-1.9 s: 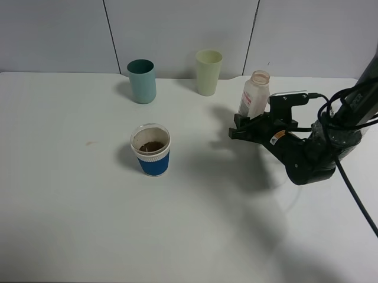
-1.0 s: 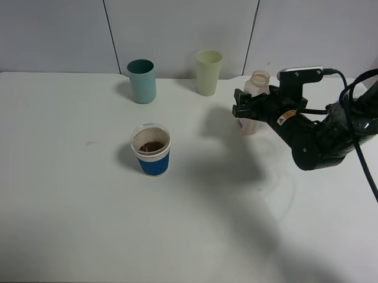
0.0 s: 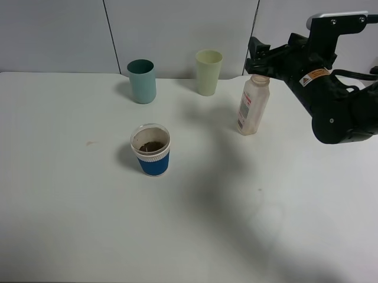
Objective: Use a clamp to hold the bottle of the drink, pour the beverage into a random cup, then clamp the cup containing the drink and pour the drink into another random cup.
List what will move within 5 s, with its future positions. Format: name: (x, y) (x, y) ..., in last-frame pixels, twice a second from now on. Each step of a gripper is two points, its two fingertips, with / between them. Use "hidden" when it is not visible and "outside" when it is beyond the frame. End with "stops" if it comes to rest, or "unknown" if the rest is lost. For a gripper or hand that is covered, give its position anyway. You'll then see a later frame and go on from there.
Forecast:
right gripper: (252, 40)/(292, 35) (254, 43)/(285, 37) (256, 46)/(278, 38) (257, 54)/(288, 41) (301, 85)/(339, 66) (356, 103)/(376, 96) outside outside outside outside outside

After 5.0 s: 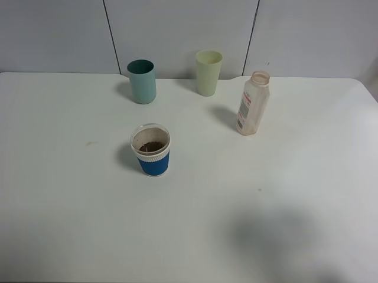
left gripper: outside outside outside outside outside outside outside outside outside (17, 92)/(0, 78) (41, 102)/(8, 87)

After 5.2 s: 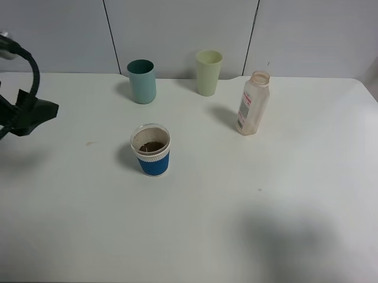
left gripper: (58, 110)/(13, 93) (68, 128)/(23, 109) (79, 146)/(32, 124) (84, 156)/(41, 135) (92, 166)/(50, 143) (112, 175)/(75, 149) (129, 177)/(97, 151) (131, 176)/(100, 147) (137, 174)/(108, 146) (144, 173)/(117, 145) (150, 171)/(125, 143)

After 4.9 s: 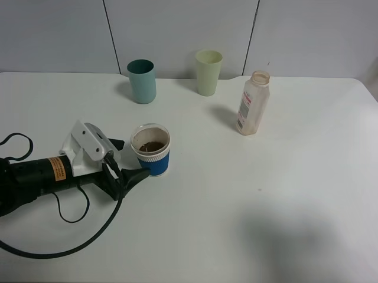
blue and white paper cup: (151, 150) (151, 150) (151, 150) (151, 150) (151, 150) (152, 149) (154, 148) (157, 147) (151, 134) (130, 105) (100, 86)
left gripper: (149, 172)/(124, 144) (154, 169)/(128, 140) (157, 173)/(132, 141) (164, 173)/(141, 141) (172, 174)/(149, 140) (179, 169)/(159, 137) (178, 166)/(160, 138) (176, 162)/(163, 140) (173, 148)/(159, 126) (153, 116)/(138, 98) (122, 96)/(109, 80)

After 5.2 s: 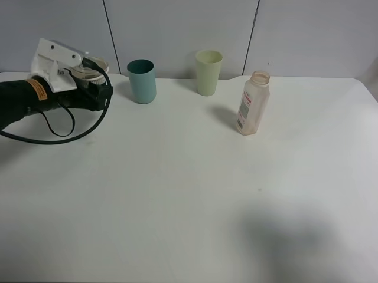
blue and white paper cup: (91, 80) (86, 70) (81, 60) (82, 53) (87, 48) (93, 49) (102, 47) (104, 50) (106, 51) stops
left gripper: (113, 90)/(99, 74) (107, 80)/(96, 65) (101, 69)/(92, 56) (102, 64)/(94, 51) (106, 62)/(99, 50) (110, 66)/(104, 53) (116, 67)/(111, 54) (116, 74)/(113, 59) (116, 76)/(113, 62) stops

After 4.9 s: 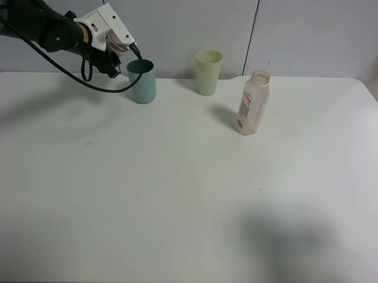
blue and white paper cup: (108, 50) (111, 52) (111, 52) (110, 52) (109, 53) (107, 53) (105, 53) (104, 50) (103, 48) (103, 48) (102, 43)
left gripper: (117, 75)/(114, 61) (119, 80)/(117, 65) (118, 80)/(116, 65) (117, 80)/(115, 65) (114, 82)/(112, 66) (111, 83)/(110, 68) (108, 83)/(108, 68) (106, 80)/(106, 65) (104, 78)/(105, 63) (103, 78)/(104, 63) (102, 73)/(103, 58)

